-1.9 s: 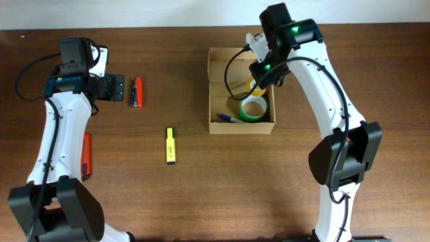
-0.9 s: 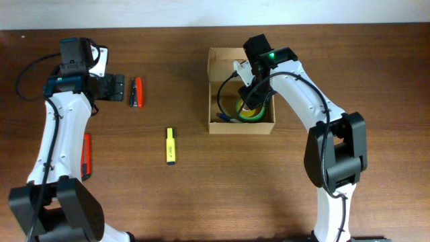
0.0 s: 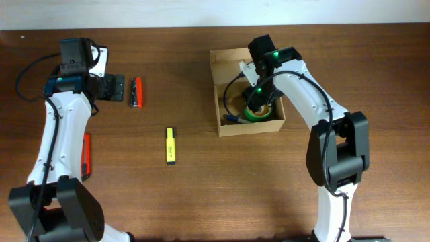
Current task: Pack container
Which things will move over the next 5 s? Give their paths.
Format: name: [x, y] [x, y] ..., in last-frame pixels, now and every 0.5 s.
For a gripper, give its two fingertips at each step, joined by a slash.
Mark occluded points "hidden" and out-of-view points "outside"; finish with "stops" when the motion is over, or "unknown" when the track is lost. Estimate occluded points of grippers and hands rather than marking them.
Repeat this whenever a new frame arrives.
red and black stapler: [136, 92] [136, 92] [136, 92] [136, 92] [136, 92] [136, 92] [136, 92] [136, 92] [136, 93] [134, 92] [148, 75]
robot's left gripper: [83, 85]/[118, 88] [83, 85]/[118, 87] [83, 73]/[120, 76] [92, 86]/[128, 90] [105, 73]/[138, 77] [117, 92]/[146, 94] [119, 92]/[147, 94] [121, 94]/[149, 97] [127, 95]/[143, 97] [132, 96]/[138, 97] [143, 68]/[149, 70]
robot's right gripper: [251, 107]/[267, 97] [260, 80]/[281, 68] [341, 83]/[382, 82] [389, 104]/[427, 122] [360, 125]/[391, 142] stops

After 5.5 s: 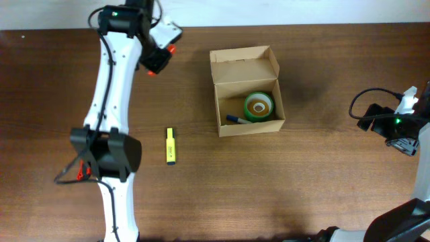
red and black stapler: [161, 60] [217, 72] [232, 84] [236, 97] [243, 107] [246, 115] [246, 121] [240, 126] stops
robot's left gripper: [162, 60]/[167, 64] [214, 70]/[217, 77] [229, 77]/[231, 84] [228, 97]/[229, 104] [241, 105]/[243, 111] [244, 112]/[245, 118] [242, 116]/[244, 124] [228, 95]/[237, 116] [195, 43]/[213, 67] [134, 92]/[158, 102] [150, 140]/[170, 141]

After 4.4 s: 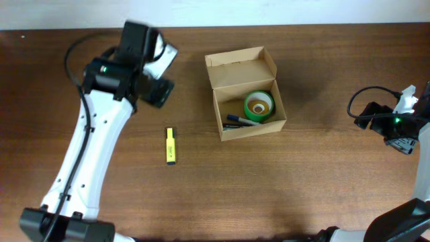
yellow highlighter: [171, 146] [171, 146] [171, 146] [171, 146] [172, 137] [172, 91] [198, 69] [224, 87] [240, 111] [243, 108] [242, 113]
robot's left gripper: [139, 80]/[163, 93] [146, 141]/[166, 143] [164, 145]/[183, 145] [167, 144]/[178, 144] [171, 141]/[174, 141] [173, 76]/[176, 78] [202, 53]/[204, 55] [246, 88]/[247, 91] [246, 110]/[246, 113] [249, 105]/[250, 108] [248, 115]/[249, 117]

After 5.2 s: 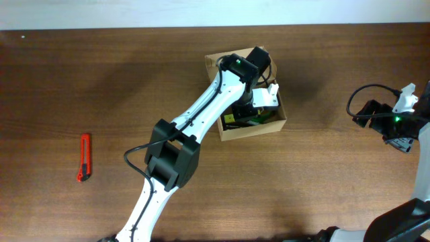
yellow highlighter: [241, 116] [241, 119] [241, 123] stops
red utility knife: [84, 157] hidden hidden hidden hidden [84, 157] [84, 157] [84, 157] [86, 156] [94, 129] [131, 89]
robot's left gripper: [248, 115]/[249, 117] [246, 107]/[251, 123] [233, 77]/[242, 94] [105, 27]/[138, 39] [55, 126]/[92, 125] [63, 150]/[93, 150] [73, 160]/[99, 159] [80, 162]/[98, 160] [88, 159]/[89, 159] [101, 141]/[103, 141] [121, 63]/[124, 65]

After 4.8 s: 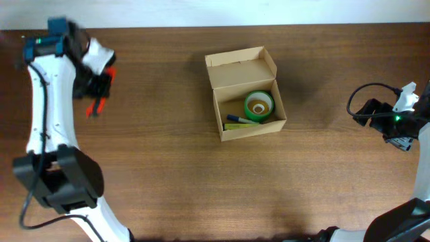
red utility knife: [101, 91] [177, 84] [232, 89] [256, 111] [259, 115] [252, 110] [247, 107] [247, 111] [247, 117] stops
robot's left gripper: [105, 91]/[108, 92] [186, 61]/[188, 64] [235, 89]/[236, 92] [255, 108]/[255, 111] [258, 115]/[258, 118] [250, 108]/[251, 111] [248, 106]/[248, 109] [247, 112]/[248, 114] [246, 106]/[252, 125] [245, 96]/[255, 117] [237, 57]/[237, 57]
robot's right gripper: [355, 117]/[383, 134] [354, 117]/[383, 134] [354, 117]/[383, 135] [354, 117]/[382, 135] [353, 117]/[381, 135] [353, 117]/[381, 134] [353, 116]/[382, 134] [353, 116]/[382, 134] [353, 116]/[382, 134] [354, 116]/[381, 134] [366, 125]/[366, 125]

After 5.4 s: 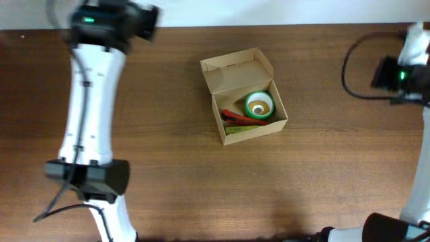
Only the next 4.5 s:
small yellow tape roll: [258, 109] [258, 109] [258, 109] [258, 109] [258, 109] [257, 109] [253, 111] [249, 111] [245, 112] [244, 112]
green tape roll: [259, 106] [259, 106] [259, 106] [259, 106] [259, 106] [258, 106] [254, 108] [250, 108] [246, 109] [245, 109]
open cardboard box: [245, 96] [245, 96] [245, 96] [245, 96] [245, 96] [244, 96] [239, 96] [236, 96] [232, 96] [232, 95]
red and black stapler: [240, 124] [240, 124] [240, 124] [240, 124] [240, 124] [239, 124] [236, 123] [233, 122] [229, 122] [228, 122]
yellow highlighter: [243, 129] [243, 129] [243, 129] [243, 129] [243, 129] [241, 129] [232, 128] [227, 127] [222, 127] [221, 126]
red utility knife: [244, 118] [244, 118] [244, 118] [244, 118] [244, 118] [243, 118] [236, 118] [232, 117] [228, 117] [227, 117]
robot's left gripper: [143, 15]/[143, 15] [119, 43]/[119, 43] [121, 47]/[121, 47] [121, 47]/[121, 47] [122, 47]/[122, 47] [122, 47]/[122, 47] [122, 47]/[122, 47] [122, 47]/[122, 47] [122, 47]/[122, 47] [156, 54]/[156, 54]
robot's right gripper: [378, 71]/[378, 71] [323, 84]/[323, 84] [284, 95]/[284, 95] [289, 94]/[290, 94] [296, 109]/[296, 109] [291, 112]/[291, 112] [276, 115]/[276, 115] [271, 116]/[271, 116] [273, 115]/[273, 115] [294, 78]/[294, 78]

